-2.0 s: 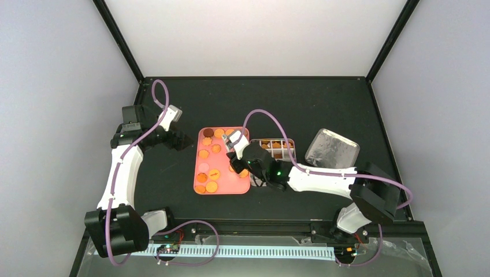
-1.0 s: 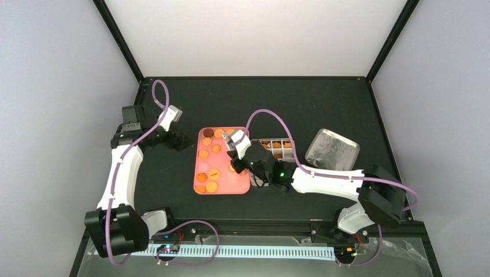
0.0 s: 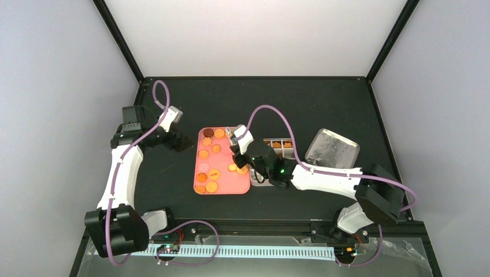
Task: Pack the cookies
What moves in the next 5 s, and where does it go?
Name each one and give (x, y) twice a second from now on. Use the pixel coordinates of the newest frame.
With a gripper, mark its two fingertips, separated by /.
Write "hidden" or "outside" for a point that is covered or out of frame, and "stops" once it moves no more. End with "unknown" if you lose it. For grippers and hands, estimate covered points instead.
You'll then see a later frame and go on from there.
white-handled metal tongs: (235, 149) (234, 150) (236, 150) (242, 142) (271, 136) (299, 134) (299, 135) (298, 135) (296, 140) (285, 166) (291, 200)
round orange cookie: (242, 169) (242, 169) (243, 170) (243, 162) (265, 154) (289, 151) (289, 153) (289, 153) (289, 154) hidden hidden
right gripper: (230, 149)/(240, 147) (230, 150)/(239, 147) (231, 150)/(240, 149) (238, 142)/(245, 143) (266, 136)/(274, 139) (295, 135)/(302, 138) (293, 136)/(301, 140) (292, 136)/(300, 140) (288, 126)/(295, 135) (272, 125)/(278, 136) (269, 134)/(274, 145)

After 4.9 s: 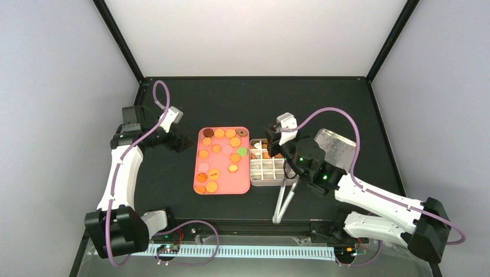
white-handled metal tongs: (286, 197) (308, 212) (306, 210) (305, 210) (306, 209) (306, 207) (309, 205) (301, 184) (273, 166) (245, 175) (237, 184)
left gripper: (194, 142)/(191, 146) (196, 145)/(192, 149) (201, 145)/(197, 148) (201, 145)/(198, 148) (200, 146)/(197, 149) (200, 146)/(197, 150) (199, 146)/(196, 150) (201, 149)/(198, 153) (203, 161)/(199, 164) (201, 175)/(195, 179) (202, 181)/(196, 186)
right gripper: (266, 128)/(272, 138) (280, 158)/(282, 170) (295, 177)/(301, 188) (293, 180)/(301, 190) (287, 177)/(296, 188) (283, 175)/(294, 186) (285, 175)/(296, 188) (286, 167)/(294, 179) (268, 160)/(269, 169) (240, 168)/(240, 177) (230, 176)/(232, 185)

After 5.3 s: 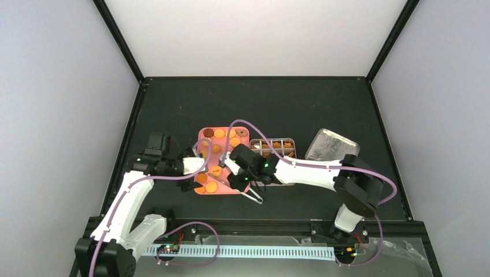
white-handled metal tongs: (235, 186) (238, 184) (238, 181) (238, 176) (237, 172) (240, 154) (238, 142) (240, 137) (239, 136) stops
left gripper: (204, 182)/(199, 187) (217, 171)/(210, 187) (224, 167)/(217, 185) (224, 166)/(218, 182) (224, 164)/(219, 180) (220, 152)/(219, 165) (221, 152)/(223, 159) (226, 152)/(228, 157) stops
right gripper: (230, 177)/(234, 187) (244, 170)/(253, 180) (254, 161)/(264, 173) (258, 157)/(268, 170) (262, 152)/(272, 166) (260, 149)/(273, 164) (247, 148)/(266, 163) (237, 143)/(258, 156) (236, 139)/(258, 150) (234, 137)/(253, 144) (235, 134)/(244, 138)

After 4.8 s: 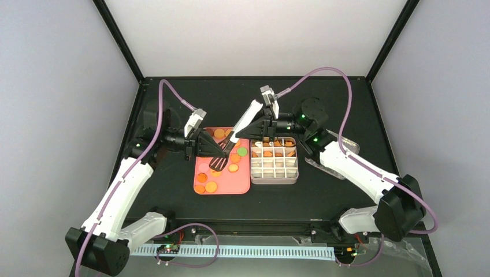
white-handled metal tongs: (236, 135) (234, 137) (234, 140) (233, 141) (231, 143) (226, 149) (218, 152) (206, 157) (199, 160) (199, 161) (205, 160)
left gripper: (224, 152)/(227, 157) (225, 155)/(227, 159) (225, 158)/(227, 162) (224, 157)/(226, 163) (224, 155)/(225, 165) (204, 148)/(202, 155) (184, 152)/(179, 156) (178, 153)/(174, 157) stops
right gripper: (236, 134)/(247, 138) (233, 134)/(239, 138) (233, 137)/(238, 140) (232, 137)/(236, 139) (230, 139)/(233, 142) (223, 146)/(227, 150) (212, 154)/(219, 157) (200, 158)/(208, 159) (192, 161)/(201, 161) (193, 163)/(202, 162) (201, 162)/(210, 160)

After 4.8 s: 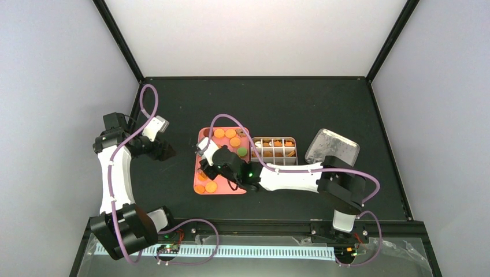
white-handled metal tongs: (203, 161) (208, 158) (204, 155) (206, 156) (212, 156) (215, 156) (225, 146) (254, 146) (261, 147) (261, 148) (244, 149)
dark orange swirl cookie: (203, 176) (209, 172) (209, 171) hidden hidden hidden (221, 154) (247, 157) (255, 159) (256, 160) hidden
right gripper: (199, 164)/(207, 161) (205, 160)/(214, 158) (197, 159)/(207, 157) (201, 160)/(210, 158) (207, 161)/(216, 158) (211, 161)/(219, 158) (219, 150)/(227, 151) (248, 146)/(256, 149) (256, 147)/(264, 151) (255, 147)/(264, 150) (237, 149)/(246, 153)

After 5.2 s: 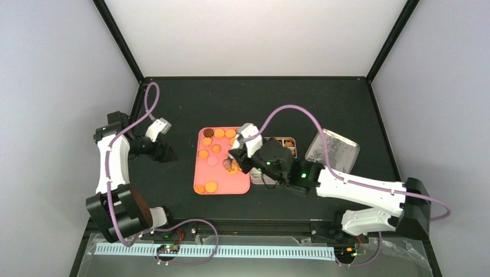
white-handled metal tongs: (236, 149) (205, 167) (197, 171) (200, 166) (203, 164) (200, 163) (199, 164) (201, 163) stops
round orange cookie: (211, 187) (211, 187) (211, 186) (213, 184) (217, 181) (220, 178) (221, 176) stops
ridged orange cookie: (200, 189) (200, 189) (200, 189) (200, 188) (200, 187) (199, 187) (199, 187) (203, 183) (206, 178) stops
right gripper: (229, 151)/(237, 155) (197, 168)/(207, 169) (189, 172)/(199, 172) (195, 169)/(204, 168) (198, 167)/(206, 166) (196, 166)/(205, 165) (194, 167)/(203, 166) (196, 165)/(205, 164) stops

